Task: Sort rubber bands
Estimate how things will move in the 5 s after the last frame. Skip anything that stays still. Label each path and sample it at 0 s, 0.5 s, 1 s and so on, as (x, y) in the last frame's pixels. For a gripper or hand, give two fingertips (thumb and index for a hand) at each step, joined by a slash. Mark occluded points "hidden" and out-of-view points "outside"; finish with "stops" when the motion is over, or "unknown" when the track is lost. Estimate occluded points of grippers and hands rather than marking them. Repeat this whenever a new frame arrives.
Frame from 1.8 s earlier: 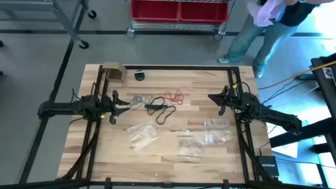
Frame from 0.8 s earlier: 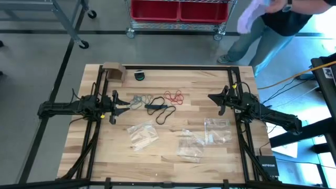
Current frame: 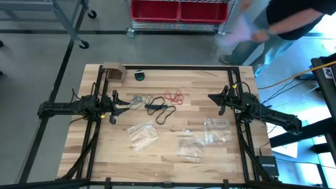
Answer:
hand on the right: (253, 35)/(251, 39) outside outside (222, 9)/(224, 13) (209, 2)/(212, 5) outside outside outside outside (271, 35)/(268, 39) (284, 24)/(287, 26)
robot's left gripper: (131, 105)/(131, 109) (131, 105)/(131, 109) (131, 105)/(131, 109) (131, 104)/(130, 108) (131, 105)/(131, 108) (126, 115)/(127, 118) (127, 122)/(128, 124) (129, 122)/(129, 125) (130, 120)/(131, 123) stops
robot's right gripper: (208, 96)/(208, 96) (208, 96)/(208, 96) (208, 96)/(208, 96) (208, 96)/(208, 96) (208, 96)/(208, 96) (209, 94)/(209, 94) (209, 94)/(209, 94) (207, 97)/(207, 97) (196, 97)/(196, 97) (164, 106)/(164, 106) (148, 125)/(148, 119)

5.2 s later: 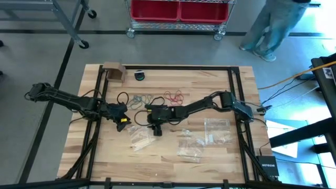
clear plastic zip bag: (143, 135) (144, 134) (148, 125) (153, 118) (150, 117) (150, 117) (149, 116) (147, 117) (150, 115) (152, 112) (151, 112)
robot's left gripper: (130, 120)/(131, 123) (132, 120)/(132, 123) (135, 118)/(136, 121) (136, 112)/(137, 115) (135, 111)/(135, 114) (136, 110)/(137, 113) (137, 112)/(137, 113) (136, 113)/(136, 113) (137, 113)/(137, 113) (139, 114)/(139, 114) (139, 115)/(139, 115)
robot's right gripper: (148, 127)/(148, 121) (152, 124)/(152, 123) (153, 114)/(153, 114) (159, 111)/(159, 111) (157, 111)/(157, 111) (157, 111)/(157, 111) (155, 112)/(155, 112) (152, 117)/(152, 115) (146, 113)/(147, 108) (139, 113)/(140, 108) (140, 115)/(140, 109)

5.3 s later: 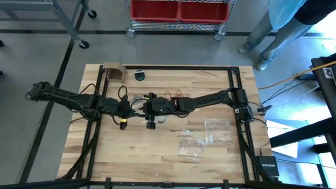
clear plastic zip bag: (151, 111) (150, 111) (149, 111) (149, 111) (148, 110) (148, 110) (147, 110) (145, 110) stops
hand on the right: outside outside outside outside outside outside (281, 1)/(283, 3) outside (275, 1)/(276, 4) outside outside
robot's right gripper: (138, 115)/(139, 110) (140, 113)/(140, 112) (142, 113)/(142, 113) (144, 114)/(144, 113) (144, 113)/(144, 113) (143, 113)/(143, 113) (144, 113)/(144, 113) (149, 114)/(149, 113) (155, 114)/(155, 114) (156, 115)/(156, 113) (151, 112)/(151, 109)

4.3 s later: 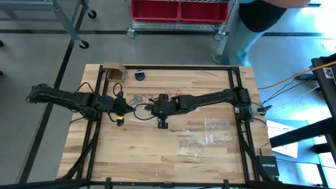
hand on the right: outside outside outside outside outside outside outside (301, 23)/(301, 29) (294, 33)/(296, 38) outside outside
robot's right gripper: (155, 115)/(156, 113) (156, 112)/(156, 110) (147, 114)/(147, 112) (148, 117)/(149, 110) (149, 116)/(149, 109) (149, 116)/(149, 110) (149, 118)/(149, 111) (148, 121)/(148, 115) (146, 124)/(146, 117) (144, 121)/(144, 117) (146, 121)/(146, 121)

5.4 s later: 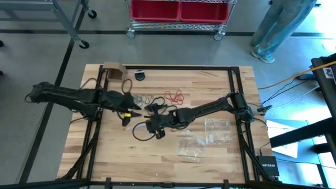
hand on the right: outside outside outside outside outside outside (263, 22)/(261, 27) (259, 28)/(257, 33) (254, 34)/(252, 39) (244, 29)/(244, 34) (245, 12)/(247, 19)
robot's left gripper: (142, 110)/(142, 115) (147, 115)/(148, 120) (146, 116)/(147, 120) (143, 114)/(143, 114) (141, 105)/(141, 105) (143, 111)/(144, 115) (144, 113)/(145, 119) (145, 110)/(145, 116) (146, 114)/(147, 120) (145, 117)/(146, 122) (141, 112)/(141, 112)

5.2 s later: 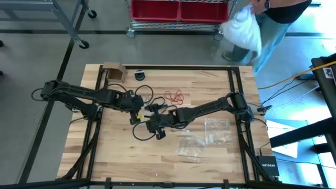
clear plastic zip bag: (142, 118) (143, 113) (143, 111) (142, 110) (142, 109) (143, 108) (143, 107) (143, 106) (143, 106) (144, 108) (146, 110)
robot's right gripper: (147, 123)/(147, 123) (148, 123)/(148, 123) (146, 121)/(146, 121) (142, 121)/(142, 121) (143, 122)/(143, 122) (143, 123)/(143, 120) (149, 121)/(149, 115) (165, 113)/(165, 108) (170, 108)/(169, 104) (158, 118)/(156, 110) (148, 120)/(146, 112)

